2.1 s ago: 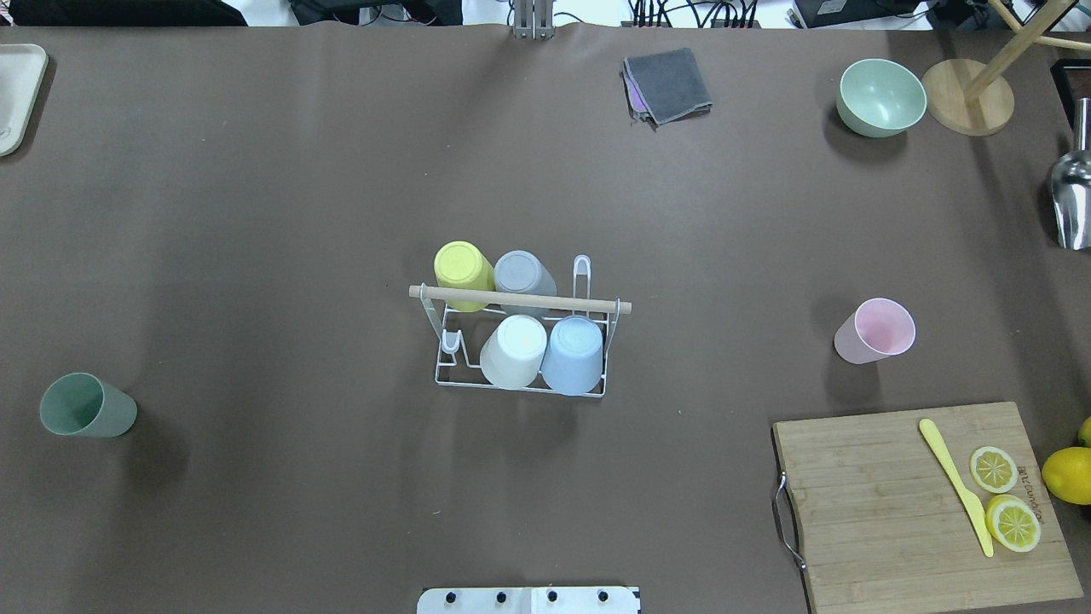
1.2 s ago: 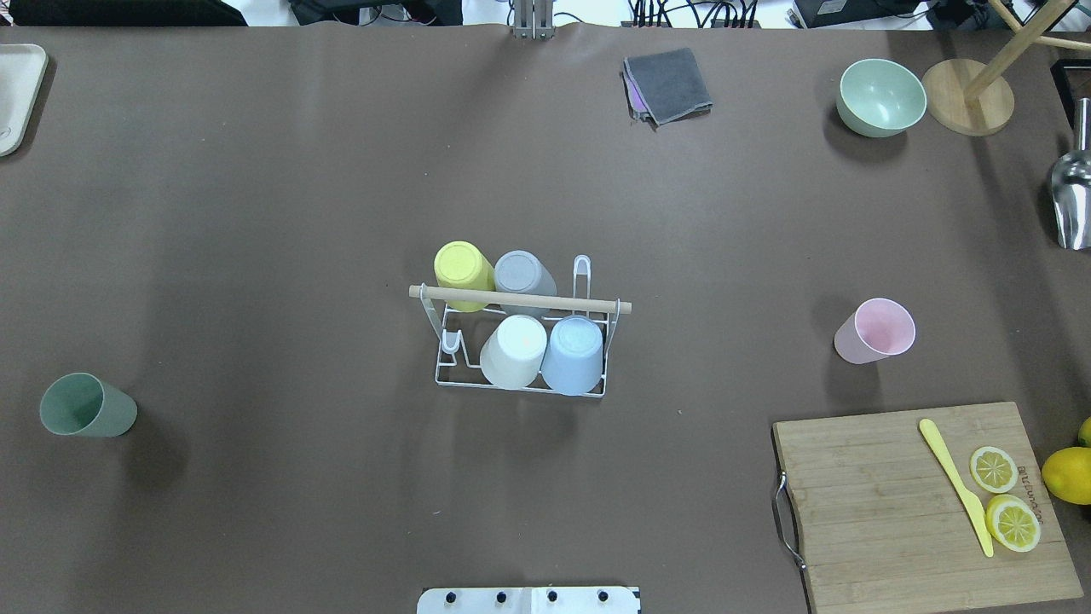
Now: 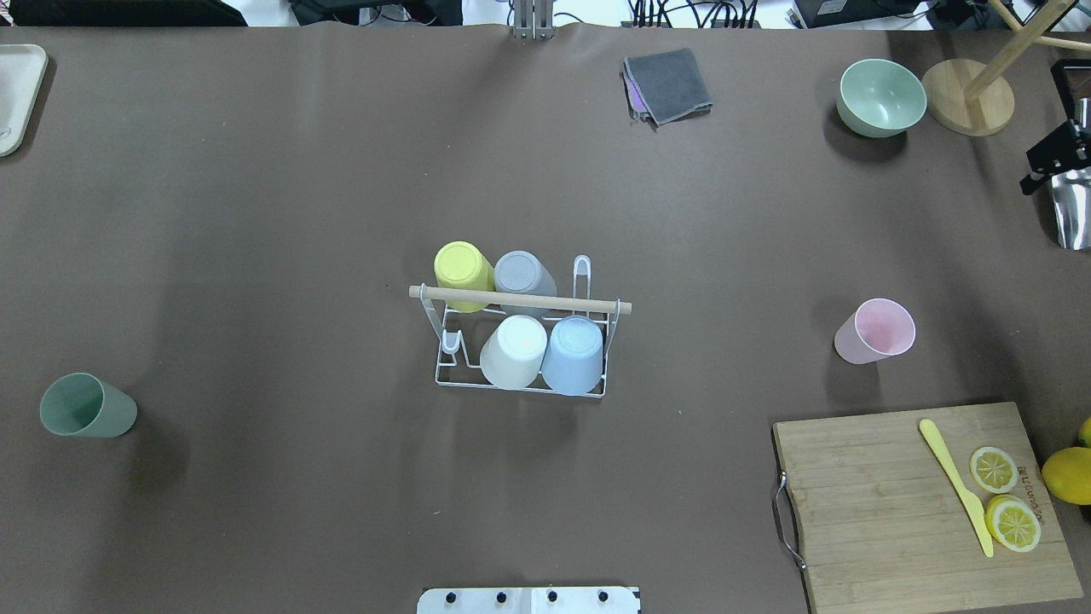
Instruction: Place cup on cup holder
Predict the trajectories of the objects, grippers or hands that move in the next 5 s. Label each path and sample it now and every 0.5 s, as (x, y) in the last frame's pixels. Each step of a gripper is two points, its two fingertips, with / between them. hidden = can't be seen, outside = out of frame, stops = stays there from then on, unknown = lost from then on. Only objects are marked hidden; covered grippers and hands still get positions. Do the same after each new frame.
robot's left gripper: outside outside outside outside outside outside outside/(15, 102) outside/(22, 111) outside/(54, 149) (30, 172)/(110, 199) (59, 209)/(134, 242)
robot's right gripper: (1031, 191)/outside (972, 193)/(1041, 198) (918, 224)/(984, 227) (880, 226)/(945, 227) (853, 235)/(915, 231) (827, 268)/(888, 266) (822, 295)/(881, 292) (827, 308)/(886, 303) (819, 320)/(877, 315) (823, 326)/(881, 320) (828, 330)/(883, 325)

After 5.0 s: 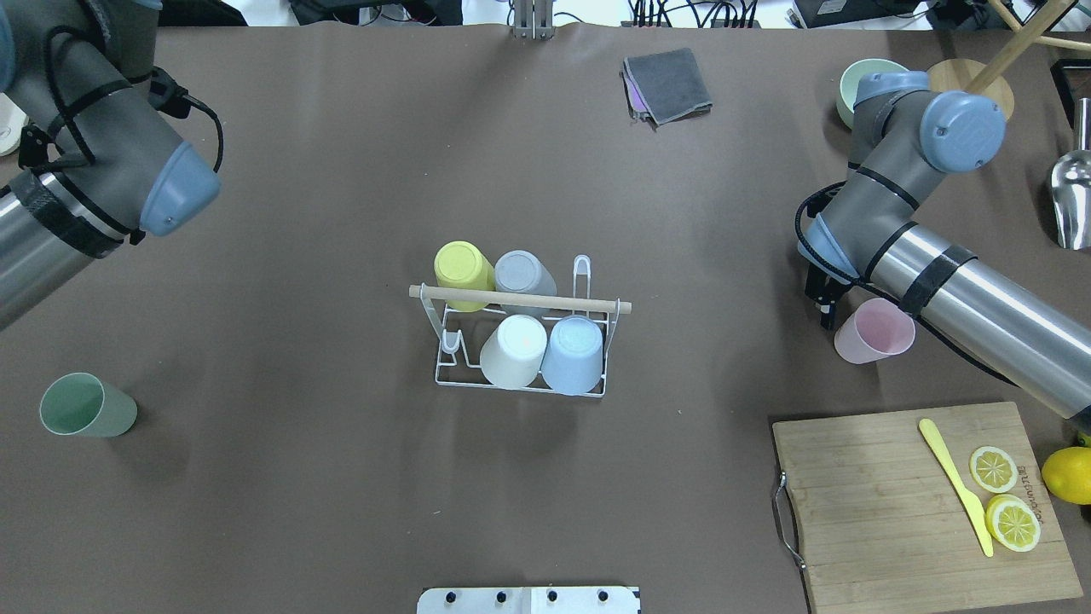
pink cup: (875, 331) (874, 332) (873, 332) (873, 329) (880, 303) (904, 255) (941, 198) (974, 144) (973, 130) (964, 127) (955, 124)
robot's left gripper: (58, 208)/(134, 240) (79, 253)/(148, 288) (82, 288)/(146, 327) (84, 313)/(143, 356) (82, 323)/(136, 370) (86, 342)/(134, 392) (70, 356)/(118, 405) (74, 366)/(120, 415) (71, 376)/(117, 425) (74, 385)/(120, 433) (69, 394)/(112, 438)
robot's right gripper: (828, 330)/(883, 325) (831, 333)/(885, 328) (835, 337)/(879, 334) (835, 336)/(878, 333) (836, 311)/(878, 309) (861, 258)/(901, 258) (897, 199)/(937, 201) (929, 137)/(968, 142) (946, 109)/(976, 114) (955, 98)/(974, 105) (928, 105)/(941, 113)

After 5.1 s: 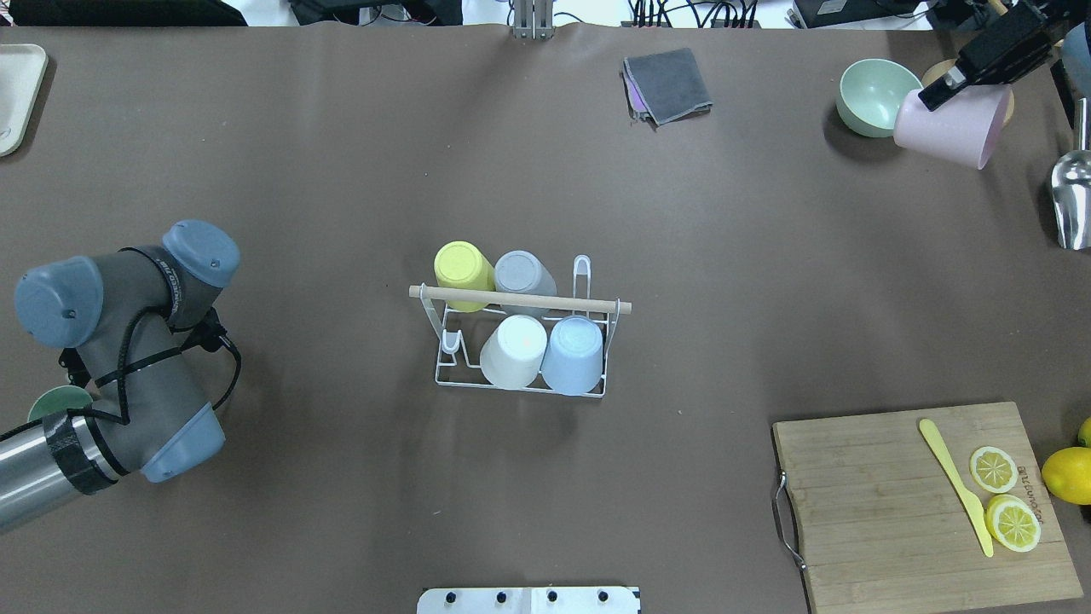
pink cup: (953, 123) (920, 120) (886, 117) (857, 114) (842, 111) (826, 110) (800, 120) (779, 123) (755, 114) (716, 125) (670, 162)
green cup: (75, 418) hidden hidden hidden hidden hidden hidden (139, 64) (184, 23) (234, 19) (271, 49)
robot's left gripper: (69, 397)/(110, 438) (74, 398)/(111, 433) (51, 359)/(94, 391) (36, 309)/(83, 338) (16, 212)/(72, 238) (58, 152)/(116, 171) (102, 108)/(157, 116) (123, 42)/(177, 42) outside outside (249, 8)/outside
robot's right gripper: (918, 107)/(930, 115) (872, 113)/(876, 122) (853, 99)/(850, 109) (837, 91)/(821, 102) (831, 85)/(801, 98) (819, 81)/(779, 96) (794, 105)/(746, 113) (787, 93)/(735, 95) (772, 90)/(720, 83) (726, 101)/(675, 90) (666, 146)/(617, 135)

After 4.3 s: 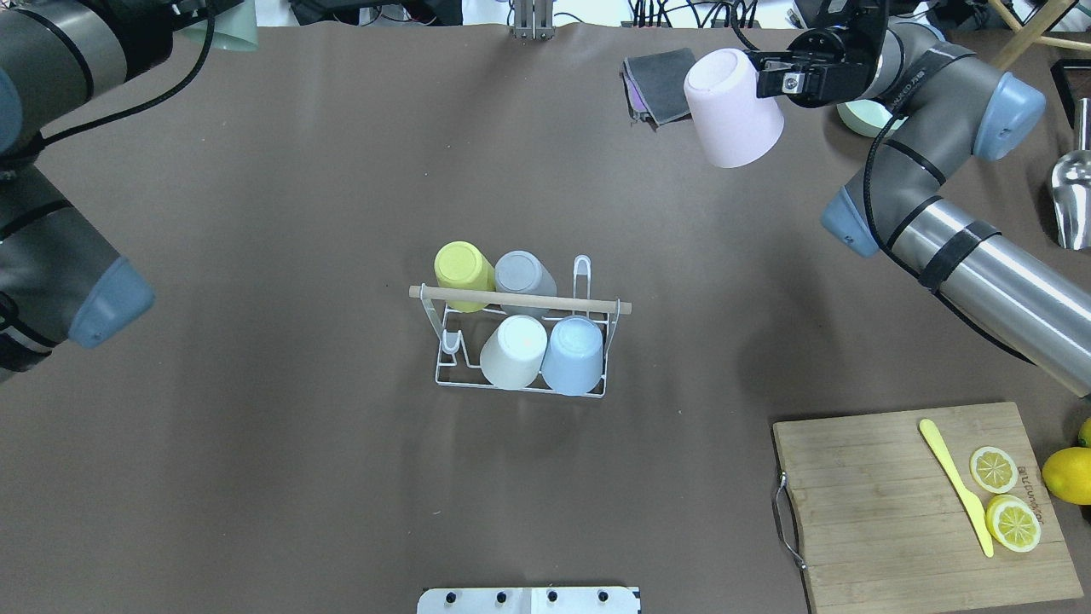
pink cup: (735, 109) (689, 146) (643, 183) (619, 200) (616, 197) (614, 198) (609, 203) (602, 214) (600, 220) stops
green cup: (218, 7) (256, 36) (293, 66) (331, 113) (369, 178) (397, 239) (413, 262) (422, 272) (429, 280) (431, 294) (434, 309)
robot's left gripper: outside outside (269, 48)/(315, 35) (297, 98)/(343, 86) (339, 171)/(388, 164) (365, 231)/(417, 226) (382, 256)/(434, 251) (391, 264)/(442, 259) (397, 269)/(448, 265) (398, 283)/(449, 279) (404, 301)/(455, 298)
robot's right gripper: (747, 90)/(696, 80) (689, 124)/(639, 114) (644, 173)/(596, 161) (629, 189)/(585, 173) (630, 187)/(587, 165) (628, 190)/(586, 167) (624, 196)/(583, 169) (617, 211)/(576, 181) (615, 220)/(575, 189) stops

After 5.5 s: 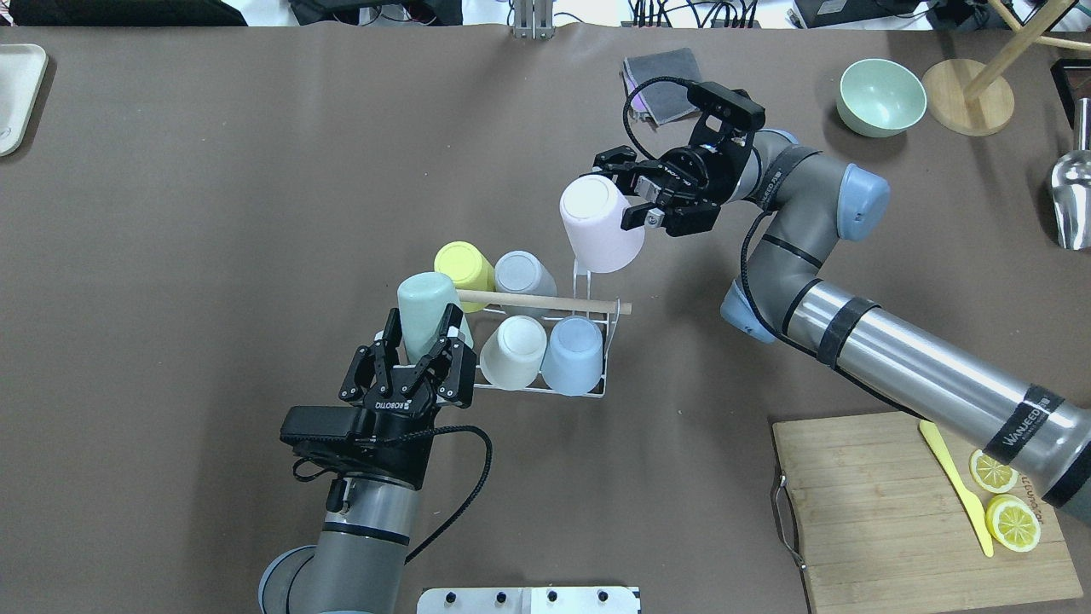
pink cup: (602, 223) (601, 225) (597, 233) (600, 243) (604, 253) (607, 262) (609, 228) (608, 210) (600, 216) (586, 235) (582, 246)
green cup: (435, 317) (441, 324) (445, 353) stops
robot's left gripper: (404, 310)/(454, 307) (410, 311)/(461, 308) (394, 309)/(463, 304) (378, 262)/(449, 254) (360, 186)/(431, 182) (306, 127)/(374, 127) (237, 116)/(302, 117) (186, 132)/(249, 134) (156, 148)/(216, 149) (130, 178)/(188, 177) (82, 183)/(138, 185)
robot's right gripper: (617, 222)/(577, 191) (616, 224)/(576, 191) (612, 235)/(574, 199) (612, 249)/(574, 212) (622, 268)/(584, 231) (623, 266)/(585, 228) (628, 232)/(590, 193) (626, 215)/(588, 174) (617, 222)/(579, 182) (600, 240)/(562, 201) (593, 244)/(555, 205)

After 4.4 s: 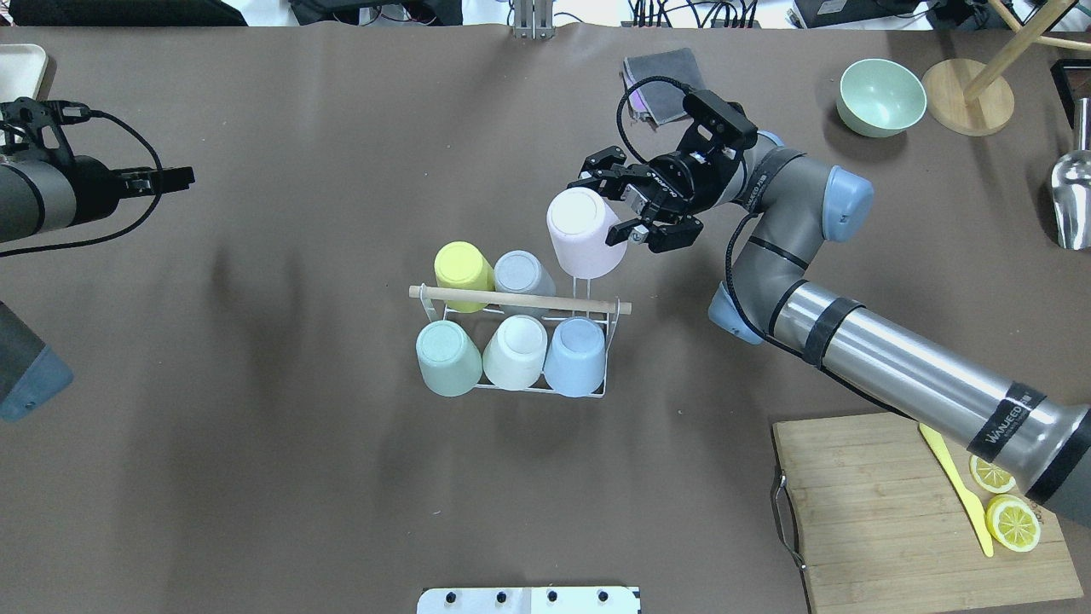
pink cup: (586, 234) (582, 245) (578, 256) (579, 269) (583, 278) stops
robot's left gripper: (134, 174)/(191, 174) (90, 185)/(146, 186) (37, 175)/(94, 181) outside/(39, 194) outside/(1, 206) outside outside outside outside outside outside
robot's right gripper: (603, 238)/(565, 199) (593, 244)/(555, 205) (594, 244)/(557, 206) (609, 247)/(555, 193) (620, 232)/(567, 178) (694, 176)/(639, 135) (751, 169)/(696, 150) (845, 191)/(788, 189) (944, 281)/(878, 278) (1001, 321)/(950, 321) (1030, 318)/(1006, 317)

